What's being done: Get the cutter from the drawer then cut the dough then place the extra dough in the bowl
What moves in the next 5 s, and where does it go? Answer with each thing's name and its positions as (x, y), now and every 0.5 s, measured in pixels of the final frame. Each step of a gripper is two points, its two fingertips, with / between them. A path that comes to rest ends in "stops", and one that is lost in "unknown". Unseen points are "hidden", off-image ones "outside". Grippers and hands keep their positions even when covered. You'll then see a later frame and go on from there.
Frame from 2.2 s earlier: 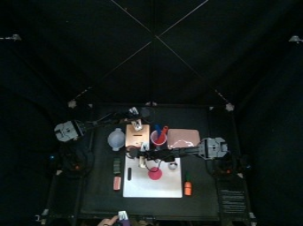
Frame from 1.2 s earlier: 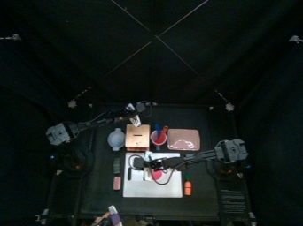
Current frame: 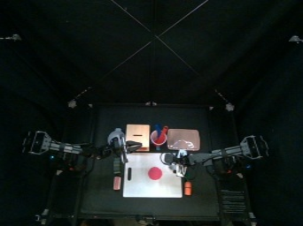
small metal dough cutter: (173, 166) (173, 166) hidden hidden hidden hidden hidden hidden (155, 172) stops
left gripper: (142, 144)/(142, 146) (139, 145)/(139, 147) (137, 146)/(137, 148) (135, 146)/(135, 148) (133, 146)/(133, 148) (133, 146)/(133, 148) (133, 146)/(133, 148) (138, 153)/(138, 155) (144, 161)/(144, 164) (151, 166)/(150, 173) (152, 167)/(152, 175)
right gripper: (172, 161)/(172, 171) (172, 164)/(173, 169) (166, 166)/(166, 171) (159, 168)/(160, 173) (155, 169)/(155, 174) (155, 170)/(155, 174) (154, 169)/(155, 175) (157, 168)/(157, 175) (160, 166)/(161, 176) (161, 165)/(163, 174) (160, 168)/(160, 178)

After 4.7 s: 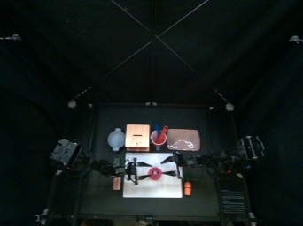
right gripper: (160, 163)/(162, 173) (159, 171)/(159, 181) (158, 169)/(158, 180) (157, 168)/(158, 178) (157, 169)/(157, 177) stops

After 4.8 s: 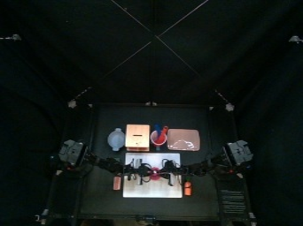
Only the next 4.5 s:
left gripper: (154, 172)/(154, 174) (154, 172)/(154, 174) (154, 172)/(154, 174) (154, 172)/(154, 174) (154, 173)/(154, 175) (154, 174)/(154, 176) (154, 175)/(154, 177) (152, 172)/(151, 179) (151, 172)/(150, 177) (150, 172)/(149, 175)

